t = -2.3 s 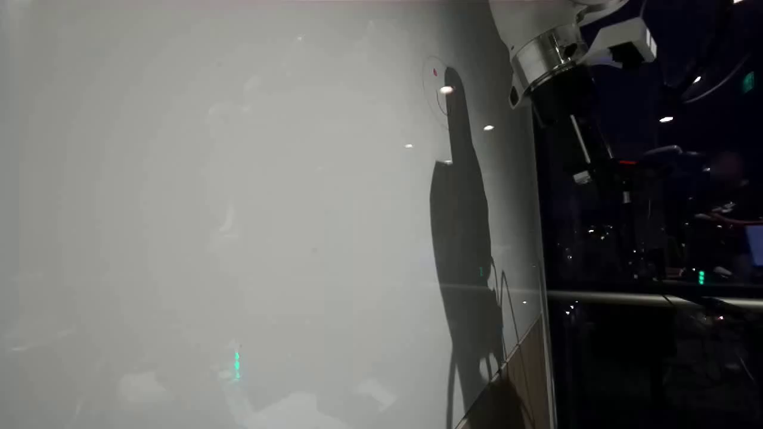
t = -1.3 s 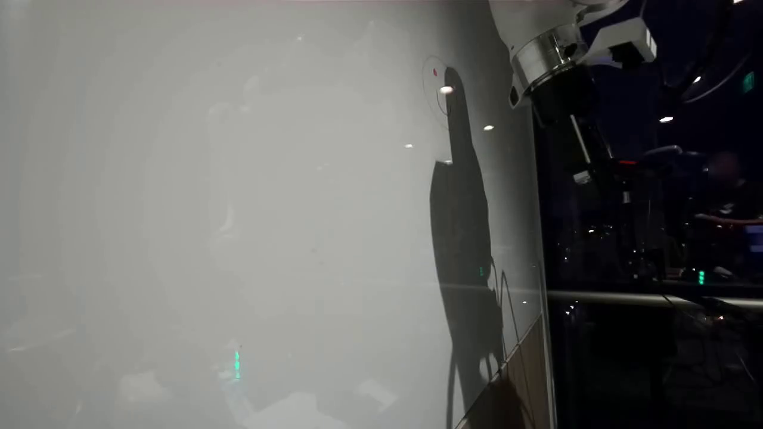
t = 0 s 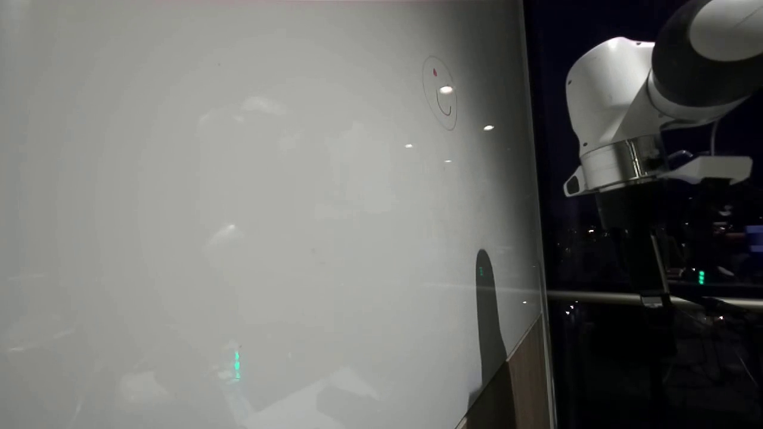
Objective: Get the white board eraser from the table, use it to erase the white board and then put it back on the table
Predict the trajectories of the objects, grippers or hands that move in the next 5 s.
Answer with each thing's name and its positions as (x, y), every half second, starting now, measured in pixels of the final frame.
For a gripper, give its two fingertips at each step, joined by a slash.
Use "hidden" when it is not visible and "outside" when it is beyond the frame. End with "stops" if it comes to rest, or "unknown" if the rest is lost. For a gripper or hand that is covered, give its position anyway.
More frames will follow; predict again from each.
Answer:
dark grey whiteboard eraser: hidden hidden hidden hidden hidden hidden hidden hidden hidden (576, 328) (534, 239)
gripper: (660, 305)/(657, 324) (676, 371)/(686, 407) (673, 428)/outside outside outside outside outside outside outside (566, 324)/(553, 331) (524, 228)/(508, 223)

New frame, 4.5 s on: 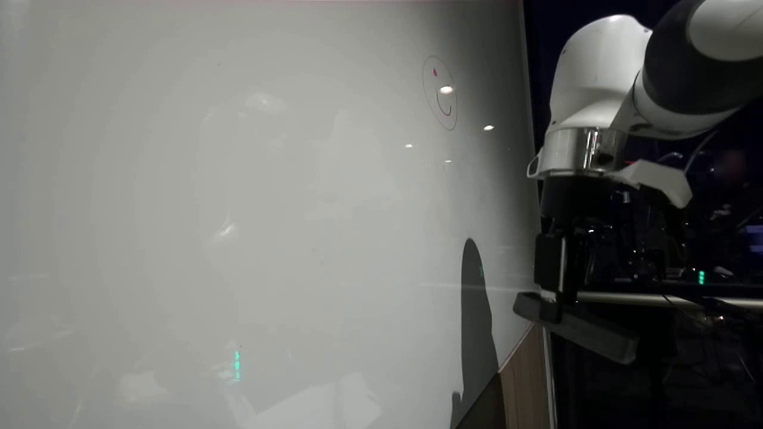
dark grey whiteboard eraser: (576, 328) (531, 232) (511, 185) (496, 150) (484, 118) (481, 110) (479, 102) (475, 115) (473, 153) (471, 154) (459, 109)
gripper: (563, 316)/(549, 322) (522, 223)/(505, 217) (494, 170)/(476, 158) (485, 140)/(467, 126) (483, 121)/(465, 105) (483, 98)/(466, 81) (482, 89)/(465, 71) (478, 116)/(461, 102) (482, 156)/(465, 146) (481, 155)/(464, 143) (470, 110)/(453, 93)

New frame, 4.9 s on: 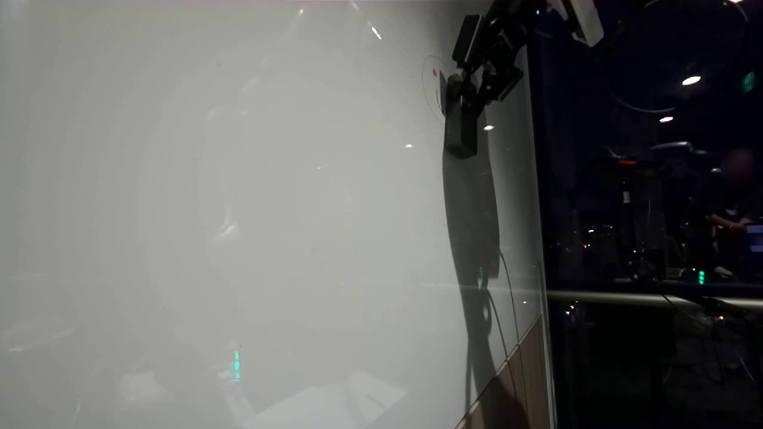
dark grey whiteboard eraser: (460, 116) (450, 63) (440, 52) (435, 80) (440, 117) (452, 138) (463, 151) (486, 208) (512, 248) (561, 286) (649, 353)
gripper: (472, 117)/(455, 101) (463, 66)/(446, 44) (453, 47)/(436, 22) (444, 81)/(426, 57) (449, 115)/(430, 96) (465, 141)/(447, 127) (473, 152)/(456, 140) (492, 200)/(477, 197) (512, 235)/(497, 237) (564, 261)/(550, 269) (639, 323)/(629, 340)

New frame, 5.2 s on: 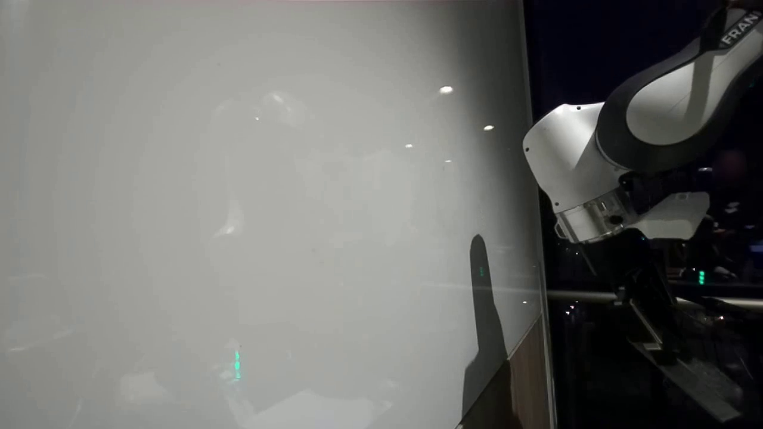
gripper: (674, 342)/(667, 363) (761, 393)/outside outside outside outside outside (711, 372)/(711, 402) (666, 302)/(662, 310) (653, 271)/(655, 278) (650, 258)/(652, 263) (650, 258)/(652, 263)

